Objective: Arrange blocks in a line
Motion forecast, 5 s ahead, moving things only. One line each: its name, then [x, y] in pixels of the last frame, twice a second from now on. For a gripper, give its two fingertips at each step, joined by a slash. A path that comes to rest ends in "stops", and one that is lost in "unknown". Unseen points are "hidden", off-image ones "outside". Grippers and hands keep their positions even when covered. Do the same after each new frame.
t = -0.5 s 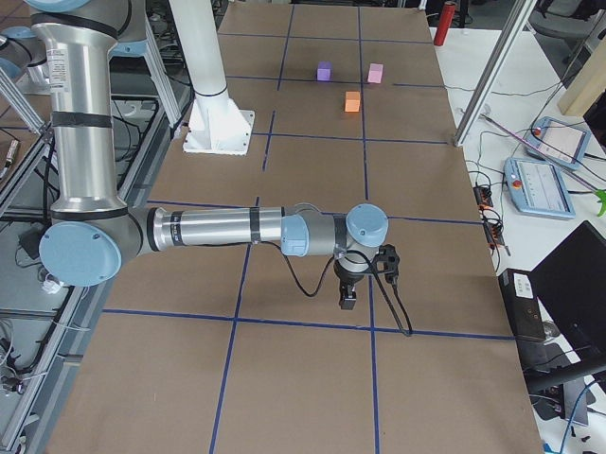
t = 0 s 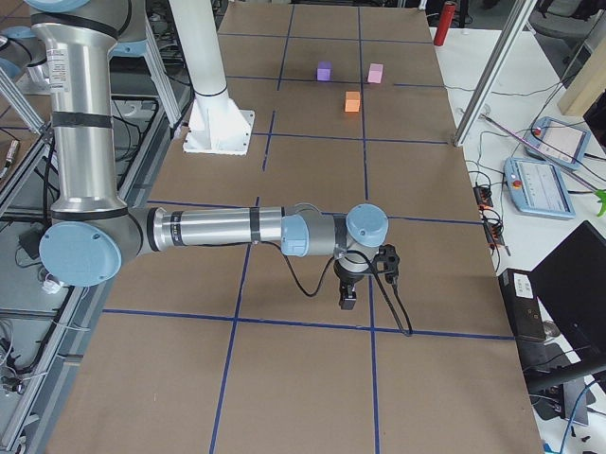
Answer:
orange block: [352, 101] [352, 101] [352, 101] [352, 101] [352, 101] [352, 101] [352, 90] [352, 80] [352, 70] stops
right gripper: outside outside [361, 52]/[361, 44] [358, 70]/[358, 63] [355, 89]/[355, 81] [352, 105]/[352, 98] [352, 95]/[352, 87] [352, 84]/[352, 77] [351, 73]/[352, 66] [356, 51]/[356, 44] [360, 29]/[360, 22]

